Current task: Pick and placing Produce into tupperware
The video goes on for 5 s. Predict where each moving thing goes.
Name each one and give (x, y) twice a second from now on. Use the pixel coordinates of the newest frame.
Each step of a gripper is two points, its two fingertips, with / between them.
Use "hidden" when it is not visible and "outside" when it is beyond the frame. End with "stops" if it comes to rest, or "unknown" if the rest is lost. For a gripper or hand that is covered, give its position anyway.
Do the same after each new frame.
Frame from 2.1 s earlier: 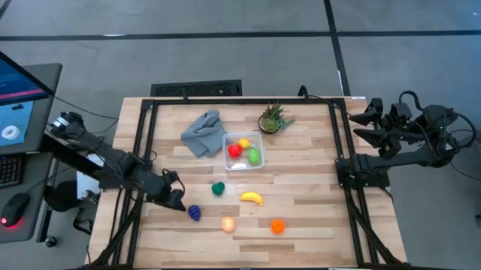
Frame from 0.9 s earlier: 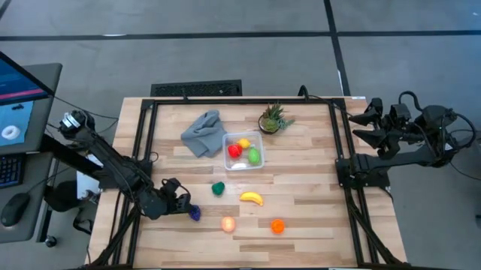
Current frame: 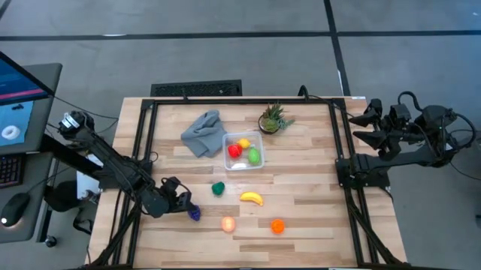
purple toy grapes: (194, 213) (194, 213) (194, 213) (194, 213) (194, 213) hidden hidden hidden hidden (198, 212) (199, 197)
robot's left gripper: (187, 210)/(196, 209) (183, 212)/(196, 210) (183, 214)/(198, 214) (182, 207)/(198, 207) (185, 210)/(201, 210) (189, 211)/(204, 210) (190, 213)/(205, 212) (191, 213)/(203, 212) (192, 213)/(202, 213) (194, 211)/(204, 210) (196, 198)/(205, 197)

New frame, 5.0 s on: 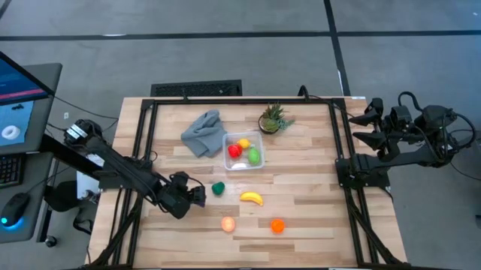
purple toy grapes: (199, 197) (201, 187) (208, 167) (215, 148) (220, 143) (228, 142) (240, 144) (247, 144) stops
robot's left gripper: (196, 198)/(205, 197) (201, 187)/(209, 187) (208, 165)/(216, 168) (214, 143)/(222, 150) (215, 133)/(222, 143) (231, 139)/(236, 148) (241, 139)/(246, 148) (248, 139)/(252, 148) (247, 138)/(251, 147) (247, 142)/(252, 151) (249, 142)/(254, 152)
robot's right gripper: (352, 134)/(348, 120) (352, 133)/(348, 119) (352, 130)/(348, 118) (352, 129)/(347, 118) (352, 125)/(347, 115) (344, 126)/(341, 116) (339, 128)/(337, 118) stops

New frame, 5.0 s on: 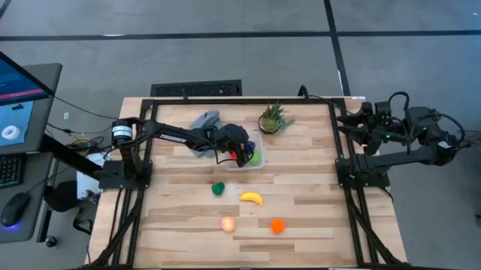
purple toy grapes: (248, 147) hidden hidden (242, 162) stops
robot's left gripper: (249, 142)/(254, 152) (251, 141)/(256, 153) (260, 152)/(260, 164) (241, 159)/(241, 171) (214, 133)/(217, 148) (190, 133)/(194, 148) (186, 142)/(191, 155) (183, 142)/(188, 155) (178, 140)/(183, 152) (176, 143)/(180, 156) (175, 143)/(180, 156)
robot's right gripper: (337, 128)/(336, 119) (337, 128)/(336, 119) (325, 138)/(324, 129) (325, 132)/(326, 125) (325, 130)/(327, 122) (325, 130)/(326, 124) (312, 163)/(313, 154) (302, 185)/(302, 174) (297, 212)/(296, 199) (288, 228)/(290, 215) (283, 229)/(286, 218)

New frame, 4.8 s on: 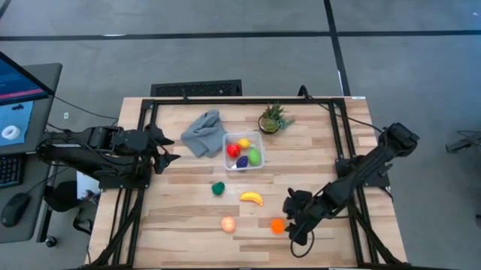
robot's right gripper: (285, 230)/(287, 218) (282, 228)/(286, 219) (282, 225)/(286, 215) (276, 220)/(279, 208) (277, 223)/(280, 210) (276, 230)/(279, 217) (277, 234)/(281, 218) (276, 235)/(280, 218) (274, 233)/(278, 216) stops

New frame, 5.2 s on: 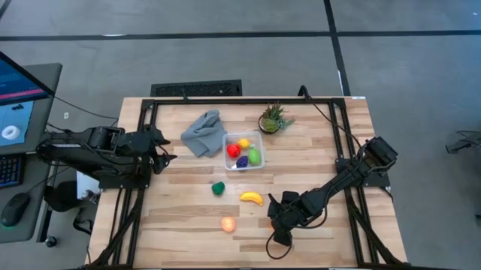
toy orange: (277, 226) (277, 226) hidden hidden hidden hidden hidden hidden (275, 222) (275, 210) (275, 205)
robot's right gripper: (275, 231)/(279, 214) (274, 234)/(277, 217) (277, 234)/(280, 216) (276, 233)/(279, 217) (276, 232)/(280, 216) (276, 230)/(279, 217) (275, 228)/(278, 215) (274, 227)/(278, 216) (273, 226)/(276, 216) (273, 215)/(277, 206) (272, 212)/(277, 204)

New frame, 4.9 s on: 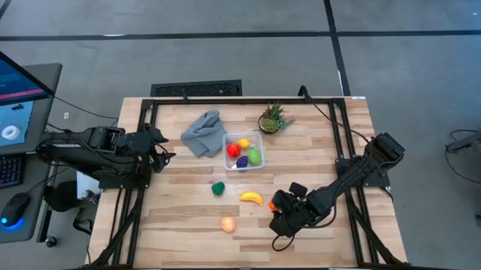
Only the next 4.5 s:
toy orange: (275, 205) (274, 204) (275, 192) (278, 181) (278, 172) (278, 166) (278, 160) (275, 154) (270, 147) (266, 141)
robot's right gripper: (272, 212)/(277, 203) (271, 211)/(276, 203) (269, 201)/(275, 192) (270, 186)/(276, 178) (270, 177)/(277, 168) (269, 172)/(276, 164) (271, 164)/(278, 156) (270, 157)/(278, 149) (264, 148)/(272, 141) (260, 145)/(267, 138)

